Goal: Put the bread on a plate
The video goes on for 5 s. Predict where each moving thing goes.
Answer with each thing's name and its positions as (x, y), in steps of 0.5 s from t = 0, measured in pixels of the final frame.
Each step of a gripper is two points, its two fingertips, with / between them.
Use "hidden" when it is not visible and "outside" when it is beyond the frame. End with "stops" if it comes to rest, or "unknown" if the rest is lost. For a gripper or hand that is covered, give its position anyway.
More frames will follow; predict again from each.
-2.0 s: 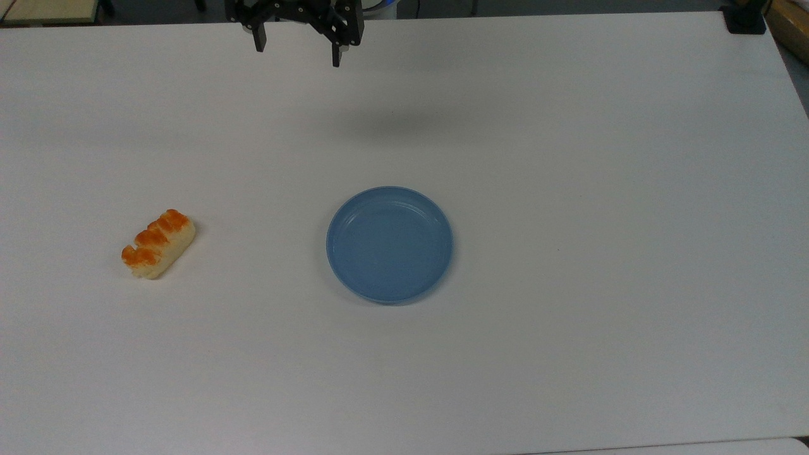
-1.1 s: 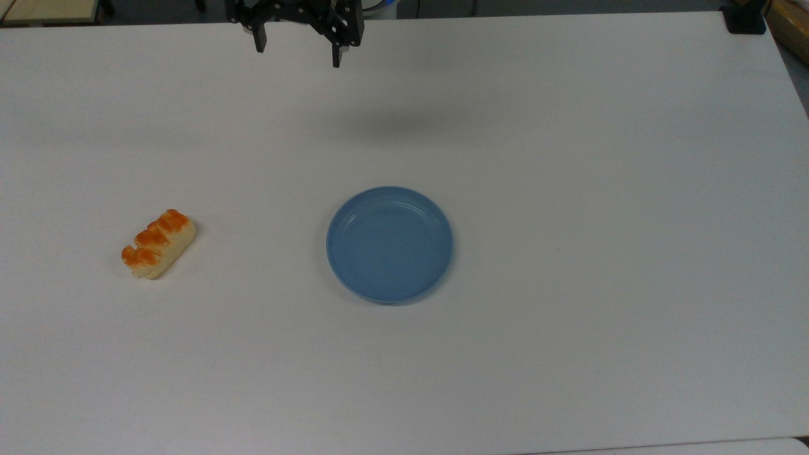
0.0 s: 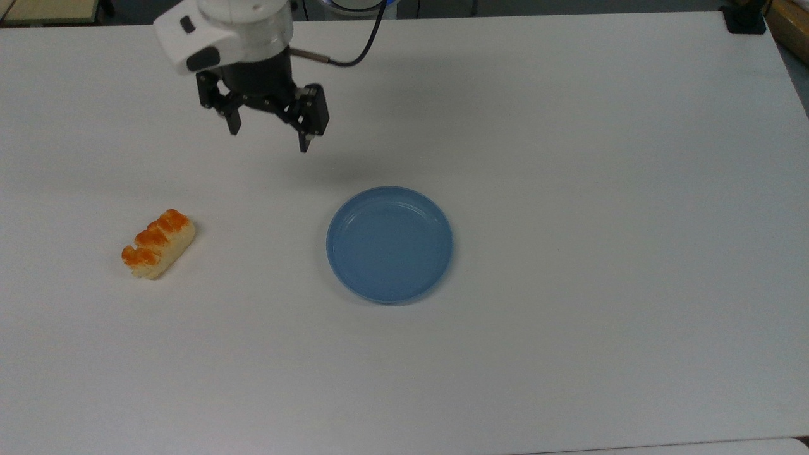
golden bread roll: (159, 244) (159, 244) (158, 246) (156, 253) (155, 254) (155, 254) (155, 254) (157, 257) (203, 266) (338, 268) (394, 252)
gripper: (239, 130)/(302, 146) (155, 189)/(208, 213) (112, 213)/(156, 244) (119, 227)/(157, 260) (105, 225)/(143, 260) (129, 232)/(164, 268) (137, 235)/(167, 265) (146, 246)/(161, 260) (199, 262)/(219, 275) (340, 269)/(365, 279) (385, 243)/(411, 251)

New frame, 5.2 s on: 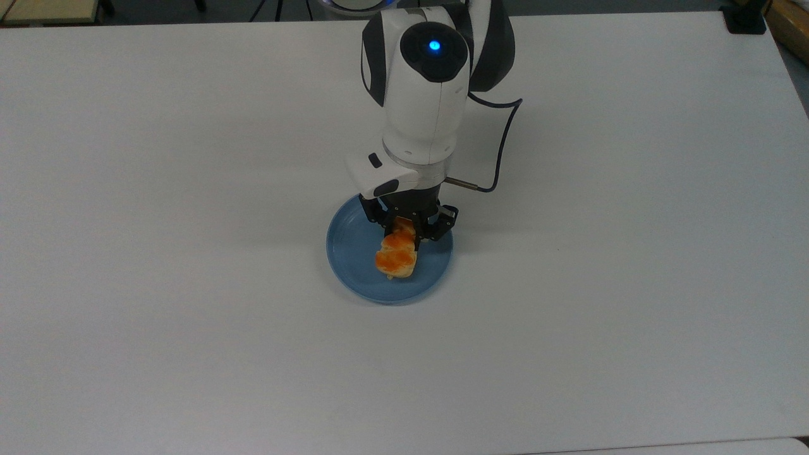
gripper: (390, 237)/(416, 245) (367, 225)/(420, 242) (348, 150)/(406, 171) (275, 86)/(341, 101) (251, 77)/(319, 89) (233, 69)/(302, 78) stops

